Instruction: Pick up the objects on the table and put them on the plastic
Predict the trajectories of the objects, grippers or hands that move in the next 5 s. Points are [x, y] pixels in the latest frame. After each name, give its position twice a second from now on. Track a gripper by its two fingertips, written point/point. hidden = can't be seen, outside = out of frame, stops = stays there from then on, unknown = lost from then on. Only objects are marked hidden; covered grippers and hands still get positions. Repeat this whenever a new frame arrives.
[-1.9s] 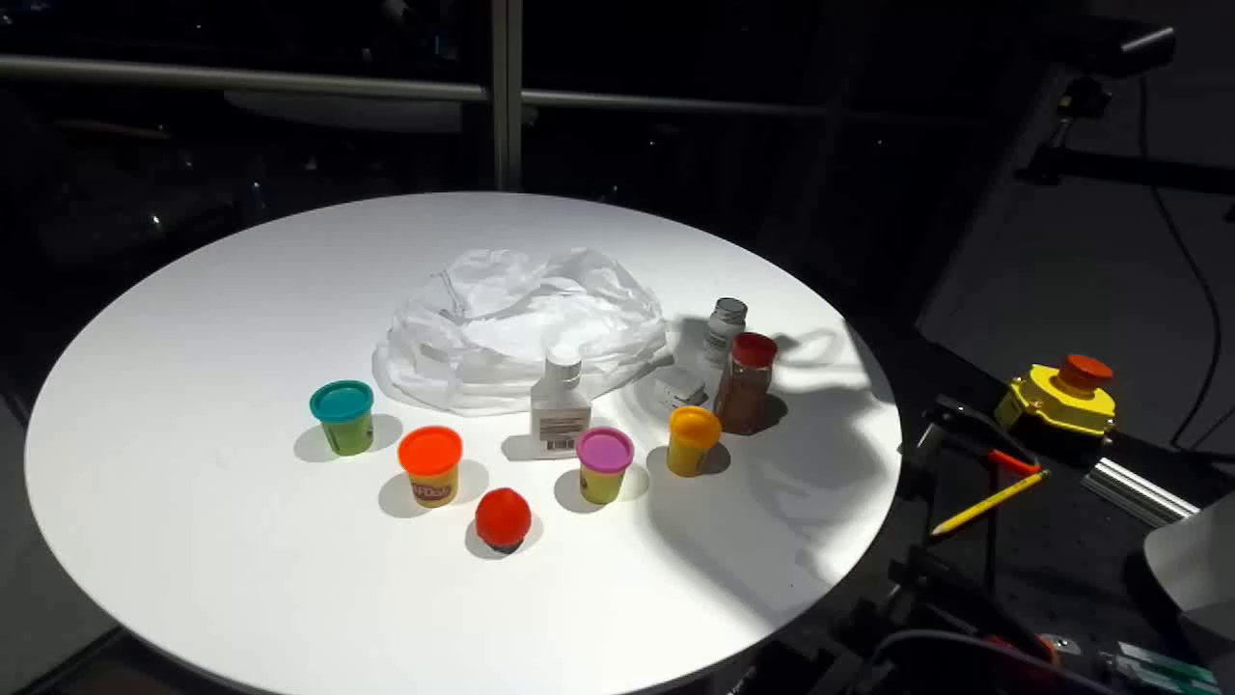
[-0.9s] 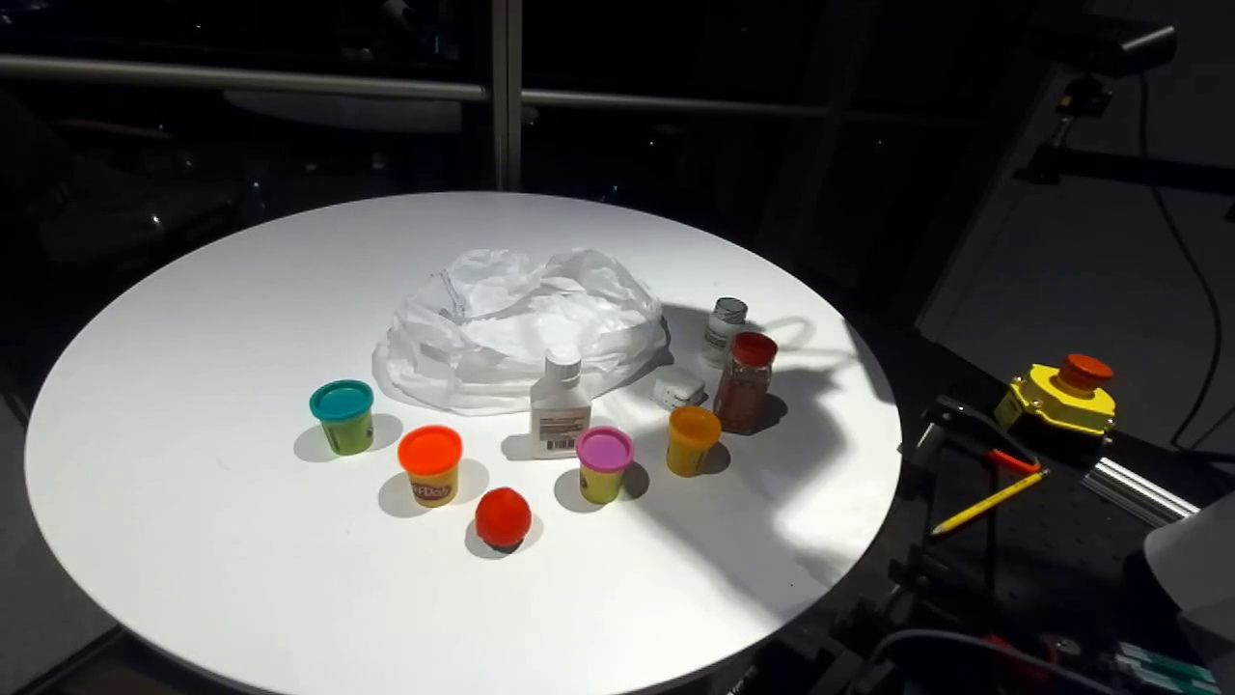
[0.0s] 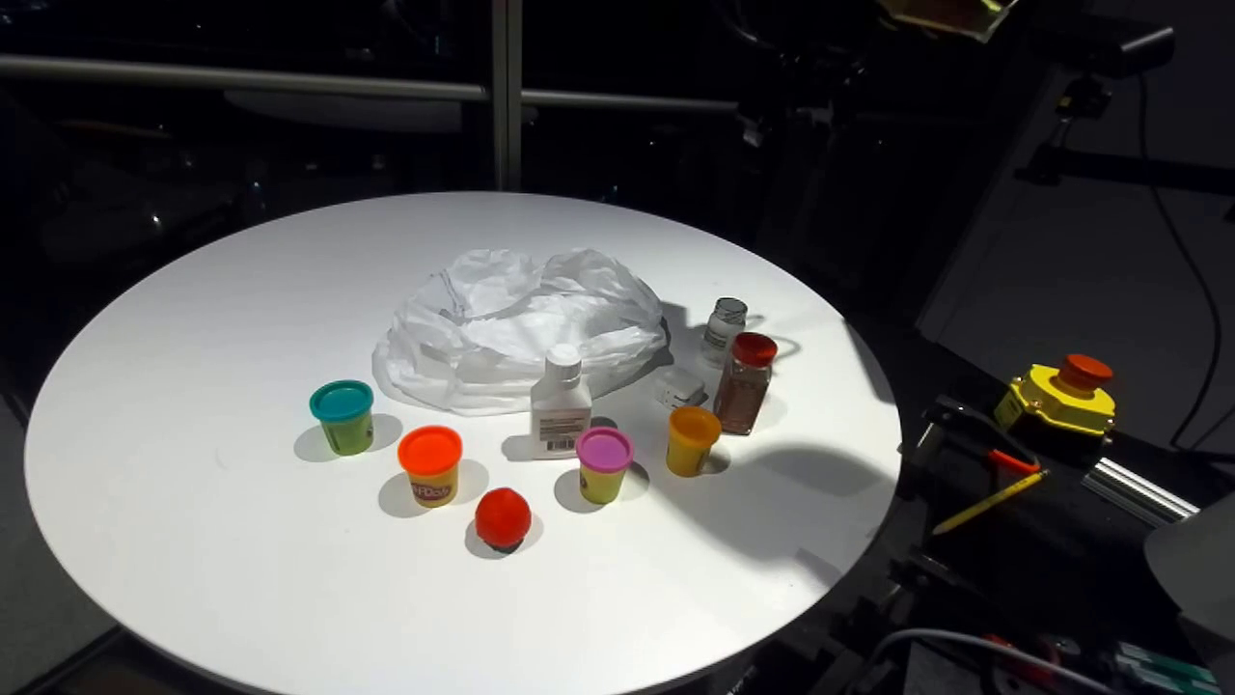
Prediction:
small white pill bottle: [726, 326] [726, 326] [726, 326] [726, 326] [730, 322] [713, 299] [670, 256] [628, 234] [618, 274] [612, 286] [610, 288]
gripper: [806, 165]/[753, 169] [766, 239]/[713, 247] [752, 284]/[699, 293] [758, 302]/[704, 312] [748, 315]/[717, 321] [750, 257]/[721, 263] [696, 153]/[664, 155] [647, 216]/[617, 217] [635, 256]/[606, 259] [632, 273]/[598, 272] [646, 227]/[585, 233]

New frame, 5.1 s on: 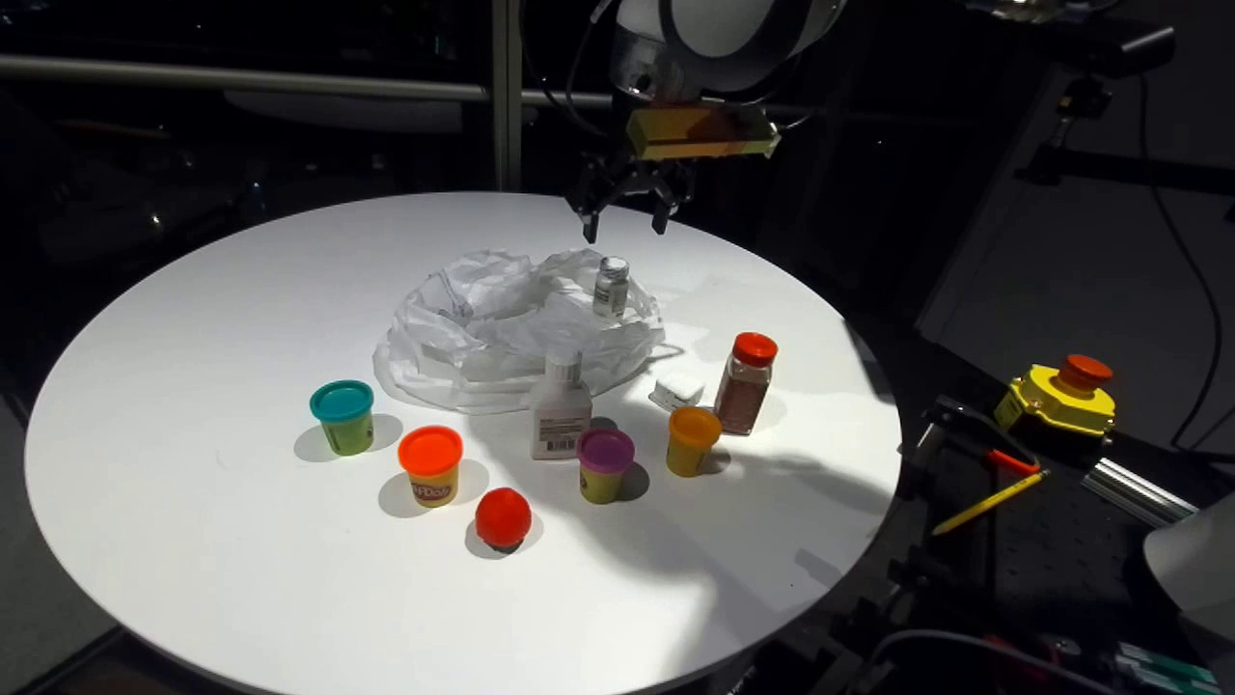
spice jar with red lid: [745, 382] [745, 382] [745, 382] [745, 382] [745, 382] [747, 382] [745, 367] [714, 322] [657, 261] [601, 229] [574, 249]
gripper: [655, 230]/[592, 239] [717, 260]/[650, 274] [765, 289]/[696, 300] [786, 307]/[718, 317] [793, 331]/[725, 345] [787, 356]/[738, 369] [771, 352]/[736, 360] [754, 269]/[717, 278] [682, 180]/[644, 184] [622, 206]/[586, 209] [596, 223]/[562, 227]

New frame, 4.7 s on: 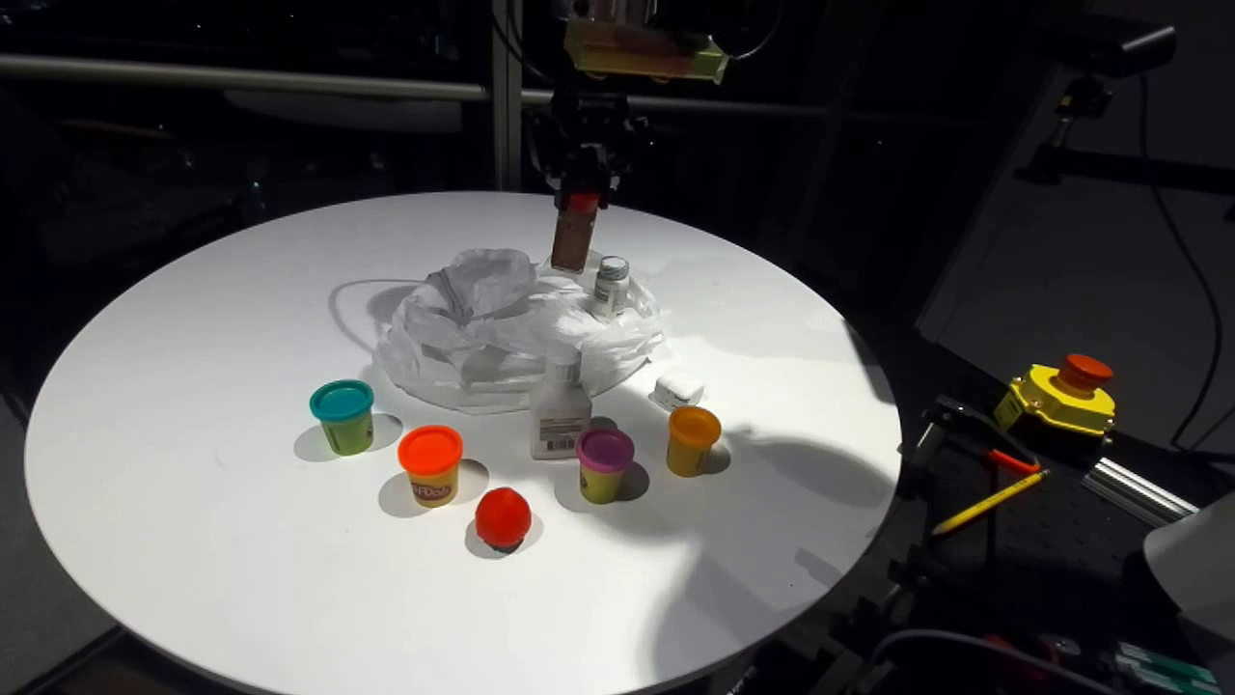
spice jar with red lid: [575, 230] [573, 266] [571, 272] stops
small white box: [677, 390] [677, 390] [677, 390] [677, 390] [677, 390] [677, 390] [677, 390] [678, 390] [686, 383] [657, 293] [612, 269]
gripper: [601, 205]/[565, 207] [596, 245]/[563, 250] [591, 244]/[545, 250] [607, 172]/[539, 182] [685, 236]/[633, 260] [708, 311]/[672, 336] [707, 350]/[674, 375] [700, 371]/[667, 397] [695, 377]/[675, 391] [670, 291]/[644, 300] [623, 262]/[593, 268]

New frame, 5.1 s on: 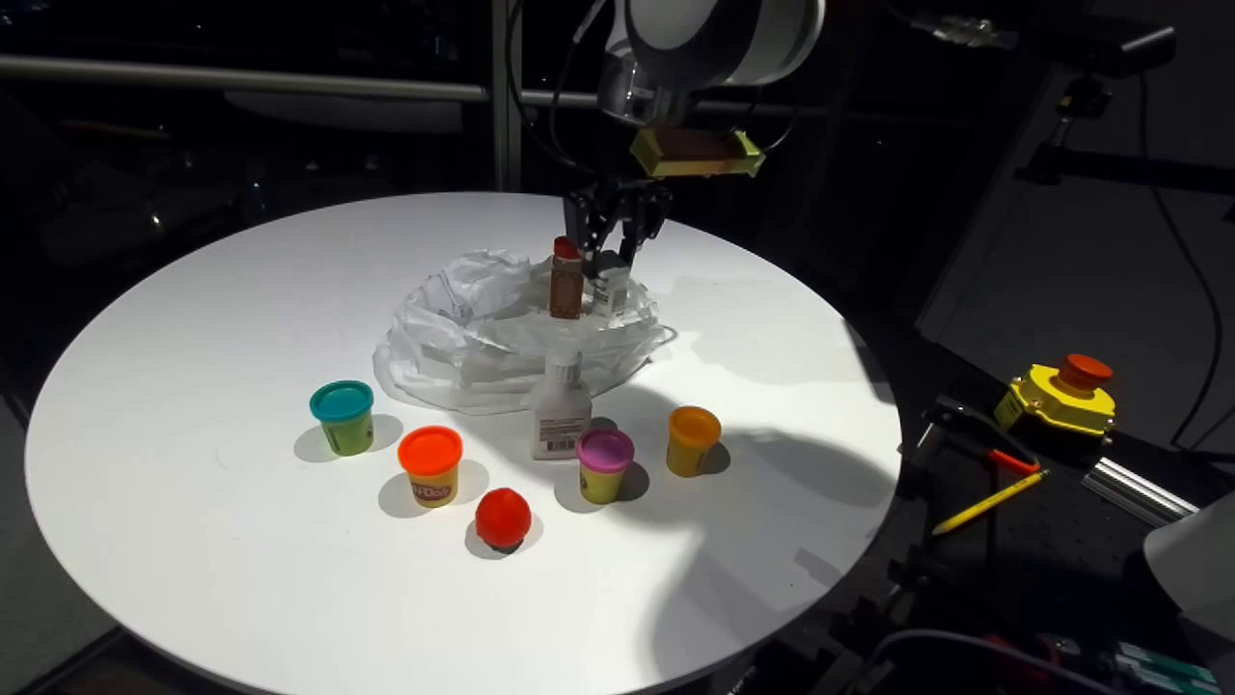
small white box: [606, 266] [588, 316] [575, 330] stops
Play-Doh tub with light orange lid: [693, 440] [693, 440] [693, 440] [693, 440] [693, 440] [693, 436] [695, 416] [698, 396] [685, 309] [646, 290] [614, 278]
gripper: [621, 270]/[590, 276] [603, 309]/[571, 316] [617, 268]/[558, 275] [669, 297]/[608, 310] [719, 366]/[666, 395] [723, 389]/[675, 424] [721, 408]/[681, 440] [711, 410]/[684, 430] [701, 301]/[670, 313] [637, 234]/[602, 237] [632, 272]/[597, 273]

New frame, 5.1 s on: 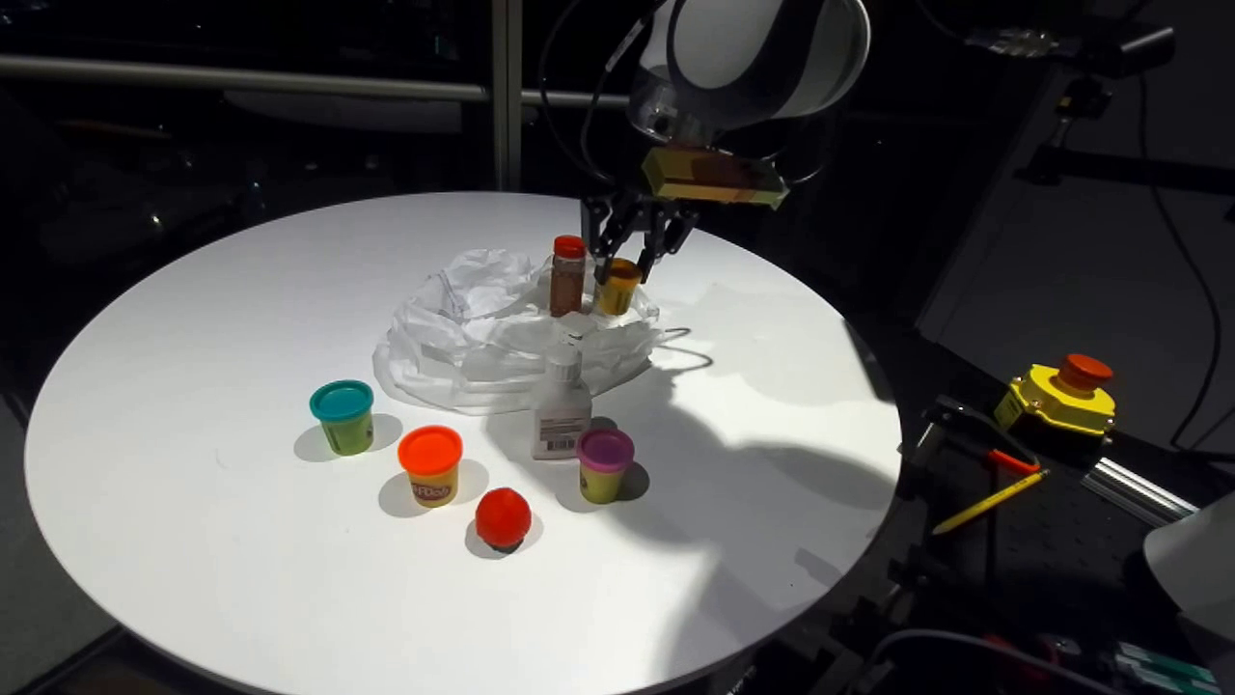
Play-Doh tub with light orange lid: [617, 286] [625, 309] [616, 319] stops
white bottle with barcode label: [562, 405] [562, 405] [562, 405] [562, 405] [562, 405] [558, 405] [554, 405] [555, 402] [559, 383] [541, 295] [537, 227]
gripper: [637, 279]/[602, 281] [641, 305]/[608, 308] [634, 274]/[580, 279] [610, 222]/[541, 232] [606, 274]/[537, 301] [606, 314]/[547, 351] [593, 323]/[538, 363] [588, 336]/[544, 371] [567, 336]/[548, 351] [547, 225]/[523, 234] [550, 163]/[524, 167]

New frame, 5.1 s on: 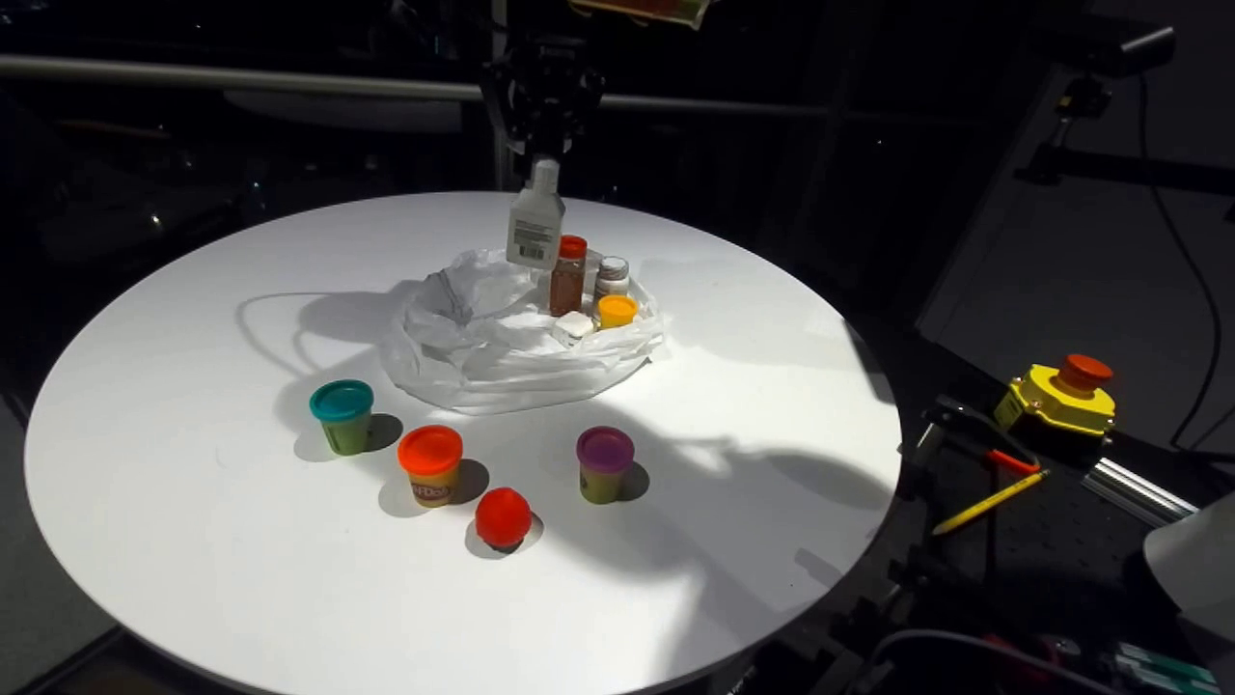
white bottle with barcode label: [536, 218] [523, 258] [526, 291] stops
Play-Doh tub with pink lid: [604, 465] [604, 465] [604, 465] [604, 465] [604, 465] [604, 465] [604, 465] [604, 465] [604, 465] [609, 458] [606, 393]
gripper: [551, 171]/[526, 174] [535, 217]/[511, 220] [539, 256]/[516, 261] [527, 231]/[488, 240] [542, 183]/[470, 197] [611, 296]/[546, 331] [639, 375]/[583, 421] [634, 392]/[580, 441] [645, 421]/[593, 472] [624, 429]/[586, 462] [619, 381]/[586, 402]

